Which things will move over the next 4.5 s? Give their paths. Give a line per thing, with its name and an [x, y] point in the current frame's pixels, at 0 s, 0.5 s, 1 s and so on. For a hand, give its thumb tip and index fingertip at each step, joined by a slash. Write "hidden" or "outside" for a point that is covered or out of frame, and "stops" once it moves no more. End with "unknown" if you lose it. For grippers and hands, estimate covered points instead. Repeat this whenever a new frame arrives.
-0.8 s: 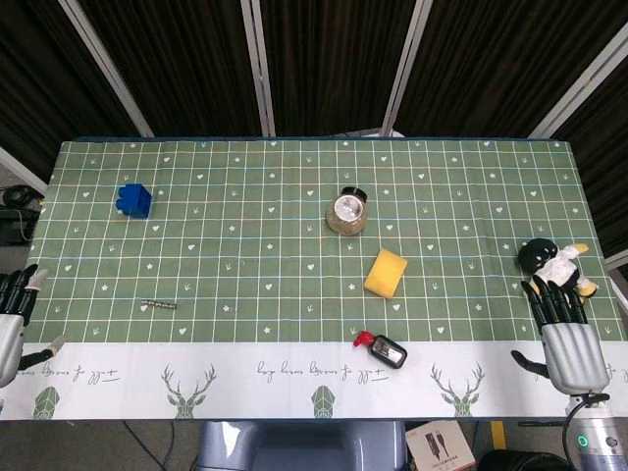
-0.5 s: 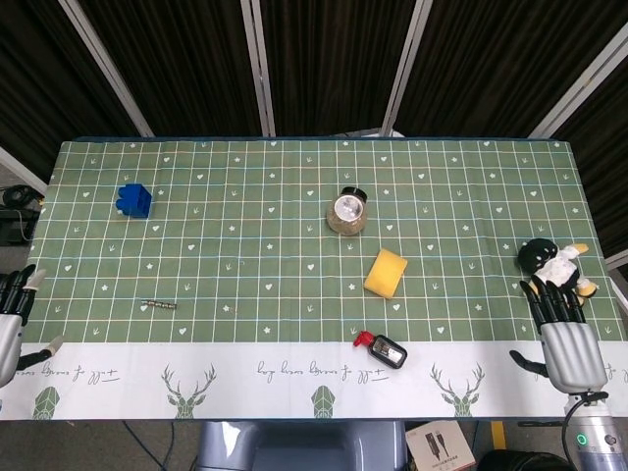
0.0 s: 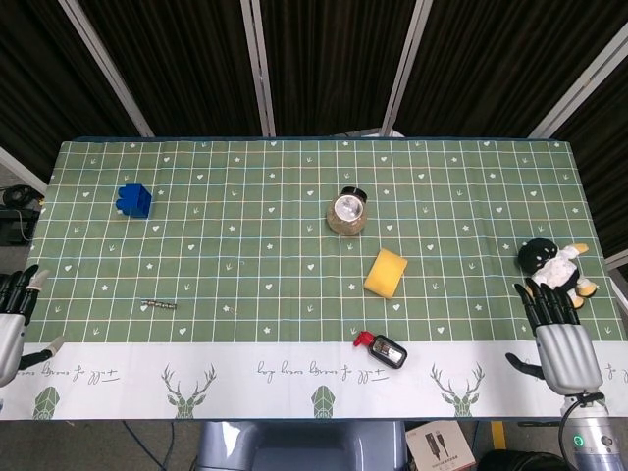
small metal drill bit: [159, 304] [159, 304] [159, 304] [159, 304] [159, 304] [159, 304] [159, 305] [166, 291] [189, 281] [216, 288]
left robot hand: [63, 339]/[47, 272] [80, 312]/[74, 280] [113, 308]/[115, 279] [136, 307]/[139, 283] [141, 305]/[144, 284] [145, 303]/[147, 286] [147, 304]/[149, 289] [152, 291]/[156, 277] [175, 280]/[182, 268] [203, 286]/[213, 276]

